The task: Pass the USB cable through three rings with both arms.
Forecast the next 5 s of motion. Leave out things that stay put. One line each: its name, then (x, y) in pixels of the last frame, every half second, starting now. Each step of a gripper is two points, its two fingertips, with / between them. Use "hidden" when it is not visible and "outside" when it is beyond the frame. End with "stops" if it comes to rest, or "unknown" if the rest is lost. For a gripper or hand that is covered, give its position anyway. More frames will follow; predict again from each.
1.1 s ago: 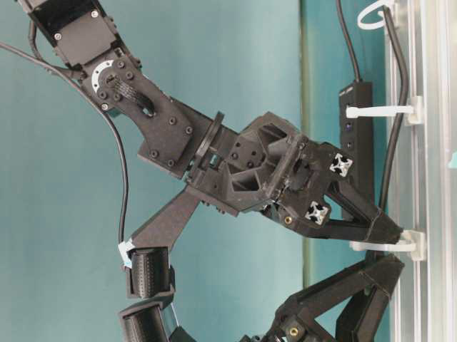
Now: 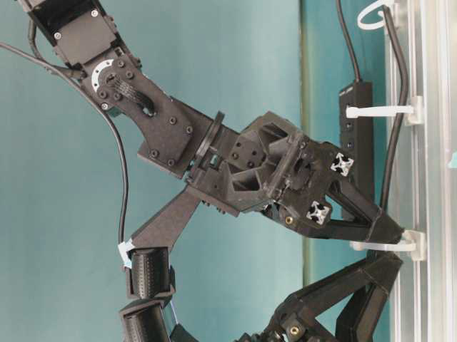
black USB cable: (393, 143) (393, 143) (396, 144) (403, 158) (405, 171) (402, 179) stops
right gripper: (403, 232)/(398, 239) (403, 232)/(399, 239) (409, 193)/(394, 200) (361, 142)/(334, 149) (303, 68)/(278, 79) (275, 21)/(254, 38) (270, 6)/(253, 22) (268, 0)/(252, 15) (266, 1)/(251, 18) stops
left gripper: (400, 259)/(397, 262) (400, 258)/(397, 262) (399, 282)/(396, 286) (364, 312)/(361, 316) (334, 336)/(331, 340) (311, 341)/(306, 341) (308, 341)/(303, 341) (307, 341)/(302, 341) stops

